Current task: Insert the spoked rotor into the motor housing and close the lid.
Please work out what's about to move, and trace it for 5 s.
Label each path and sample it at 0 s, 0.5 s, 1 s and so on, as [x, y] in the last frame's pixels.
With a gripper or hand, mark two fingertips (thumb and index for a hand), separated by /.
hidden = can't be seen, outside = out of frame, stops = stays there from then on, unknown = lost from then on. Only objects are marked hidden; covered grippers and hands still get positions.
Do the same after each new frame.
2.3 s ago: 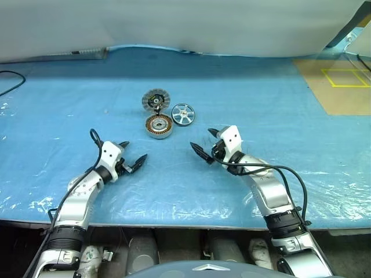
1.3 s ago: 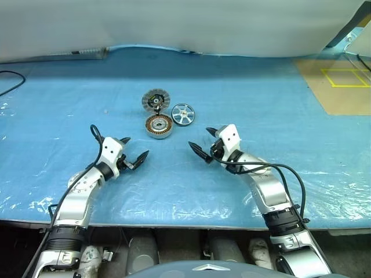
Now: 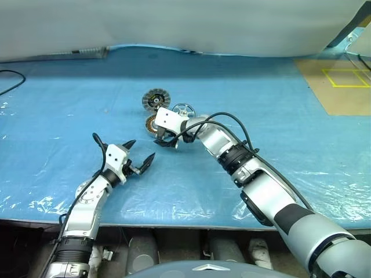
motor housing with copper coils: [159, 126] [158, 126] [159, 126] [171, 132] [185, 145] [189, 152] stops
round gray motor lid: [156, 100] [155, 100] [156, 102] [170, 109] [188, 120] [192, 125] stops
small ring washer: hidden hidden hidden hidden [222, 136] [221, 136] [221, 136] [221, 136] [220, 135] [214, 146] [210, 154]
left gripper: [136, 140]/[155, 152] [134, 144]/[153, 156] [134, 145]/[153, 156] [135, 144]/[153, 156] [136, 143]/[155, 155] [138, 143]/[156, 155] [139, 143]/[157, 155] [140, 142]/[159, 155] [141, 142]/[159, 155] [143, 143]/[160, 157] [144, 144]/[162, 158]
right gripper: [158, 123]/[154, 141] [157, 126]/[155, 142] [159, 129]/[158, 140] [172, 136]/[171, 146] [188, 148]/[185, 158] [192, 150]/[184, 165] [201, 143]/[188, 159] [214, 137]/[201, 146] [223, 133]/[210, 139] stops
human hand: outside outside outside outside [363, 218]/[366, 211] [362, 217]/[365, 210] [325, 189]/[326, 184] [264, 145]/[262, 143] [224, 127]/[219, 127] [215, 131]/[212, 130] [264, 158]/[261, 153]

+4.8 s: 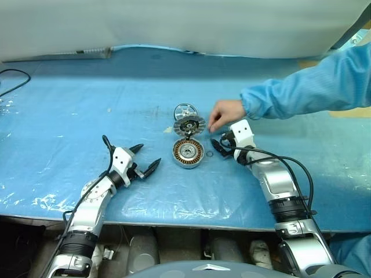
small ring washer: [210, 154] [210, 154] [209, 154] [210, 154] [210, 154] [205, 150] [197, 144] [187, 150] stops
left gripper: [144, 144]/[161, 158] [145, 144]/[163, 158] [147, 144]/[163, 158] [146, 144]/[163, 158] [146, 144]/[163, 158] [152, 148]/[167, 165] [161, 156]/[174, 177] [166, 157]/[178, 179] stops
right gripper: [224, 134]/[210, 139] [228, 135]/[214, 141] [233, 140]/[219, 154] [214, 148]/[204, 163] [212, 150]/[207, 158] [207, 147]/[203, 153] [198, 140]/[195, 148] [188, 147]/[186, 154] [189, 147]/[187, 154] [189, 146]/[188, 151] [189, 146]/[187, 148]
human hand: [210, 131]/[208, 129] [326, 193]/[324, 185] [362, 229]/[366, 216] outside outside outside outside outside outside outside outside

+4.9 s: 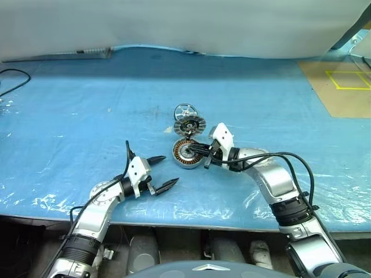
left gripper: [166, 156]/[179, 178] [166, 156]/[179, 178] [167, 156]/[179, 178] [167, 156]/[180, 178] [156, 143]/[171, 161] [143, 113]/[158, 128] [158, 104]/[172, 117] [175, 107]/[186, 120] [184, 111]/[192, 123] [185, 114]/[192, 125] [186, 118]/[189, 123]
right gripper: [190, 145]/[188, 148] [187, 148]/[186, 150] [187, 147]/[186, 150] [191, 146]/[189, 149] [195, 143]/[194, 145] [201, 145]/[199, 148] [204, 145]/[203, 147] [206, 144]/[205, 147] stops

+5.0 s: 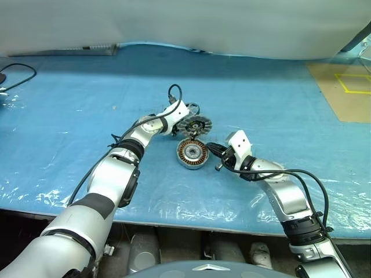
silver spoked rotor: [188, 113] [185, 111] [179, 111] [168, 122] [155, 145] [157, 145] [162, 145] [163, 144] stops
left gripper: [186, 118]/[189, 123] [186, 119]/[188, 123] [182, 122]/[184, 125] [173, 132]/[174, 136] [158, 154]/[159, 158] [156, 148]/[158, 159] [153, 137]/[155, 160] [150, 130]/[154, 149] [162, 134]/[163, 147] [164, 137]/[167, 148] [166, 138]/[169, 149]
right gripper: [206, 143]/[205, 145] [206, 143]/[205, 145] [206, 143]/[205, 145] [206, 143]/[205, 145] [205, 144]/[204, 146] [204, 145]/[203, 148] [203, 148]/[202, 151] [197, 152]/[195, 155] [199, 156]/[199, 158] stops

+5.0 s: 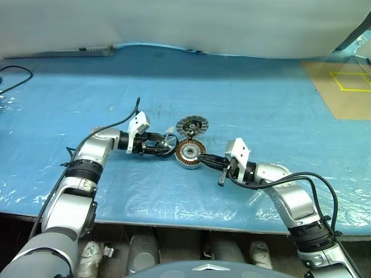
silver spoked rotor: [166, 145] [163, 143] [174, 147] [184, 144] [188, 144] [189, 148] [190, 151] stops
left gripper: [166, 138]/[169, 149] [162, 139]/[164, 145] [173, 141]/[173, 150] [184, 139]/[183, 147] [187, 138]/[186, 147] [186, 137]/[185, 153] [185, 137]/[184, 159] [187, 141]/[185, 154] [180, 145]/[179, 153] [174, 149]/[174, 153] [172, 150]/[172, 153]
right gripper: [198, 156]/[197, 158] [198, 154]/[198, 156] [206, 159]/[205, 161] [208, 159]/[207, 162] [209, 160]/[207, 162] [208, 160]/[207, 162] [208, 159]/[207, 162] [205, 158]/[204, 160] [194, 153]/[192, 156] [182, 149]/[181, 152] [181, 149]/[180, 152]

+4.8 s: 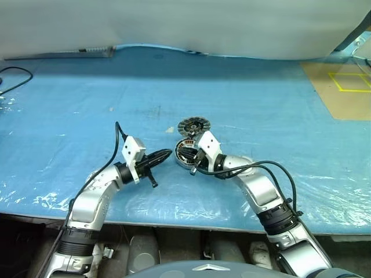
round gray motor lid: [194, 127] [193, 126] [190, 126] [188, 126] [188, 138] [187, 148] [187, 149] stops
left gripper: [172, 150]/[172, 152] [172, 151]/[173, 153] [173, 157]/[174, 159] stops
right gripper: [179, 148]/[178, 151] [183, 151]/[183, 153] [209, 131]/[208, 133] [201, 115]/[200, 117] [186, 127]/[185, 130] [184, 139]/[182, 145] [187, 138]/[183, 152] [190, 137]/[183, 158] [189, 138]/[181, 157] [187, 139]/[179, 156] [186, 139]/[178, 156]

